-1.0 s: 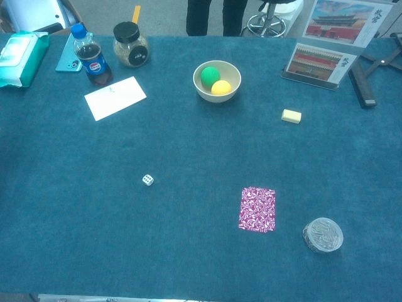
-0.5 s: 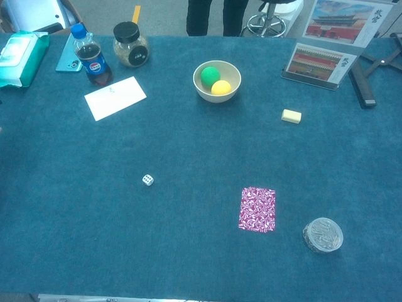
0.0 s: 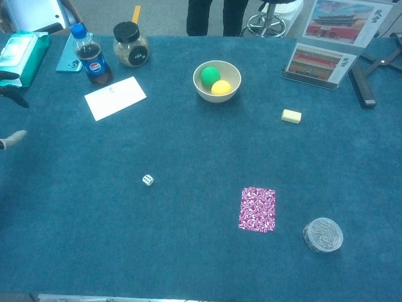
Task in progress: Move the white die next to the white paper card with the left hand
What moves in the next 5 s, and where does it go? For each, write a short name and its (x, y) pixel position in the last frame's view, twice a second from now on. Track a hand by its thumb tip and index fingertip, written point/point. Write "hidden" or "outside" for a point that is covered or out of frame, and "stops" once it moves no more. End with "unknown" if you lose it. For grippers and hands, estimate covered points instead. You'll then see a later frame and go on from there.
left robot hand: (25, 132)/(28, 106) (60, 142)/(67, 117) (90, 157)/(99, 131) (115, 176)/(126, 150) (133, 185)/(146, 162) (141, 185)/(154, 164) (146, 181)/(160, 163) (140, 185)/(157, 169) (146, 186)/(162, 172) (143, 185)/(158, 173) (144, 185)/(155, 174)

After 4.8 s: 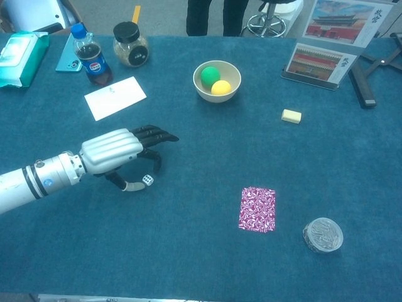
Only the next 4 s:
white die: (148, 180) (148, 180) (147, 181) (146, 175) (122, 131) (76, 125) (67, 107) (106, 128) (121, 132)
left robot hand: (144, 185)/(156, 174) (144, 185)/(154, 174) (144, 185)/(151, 176) (143, 178)/(150, 170) (120, 137)/(124, 126) (75, 131)/(76, 120) (43, 100)/(43, 61) (38, 106)/(39, 71) (30, 104)/(30, 82)

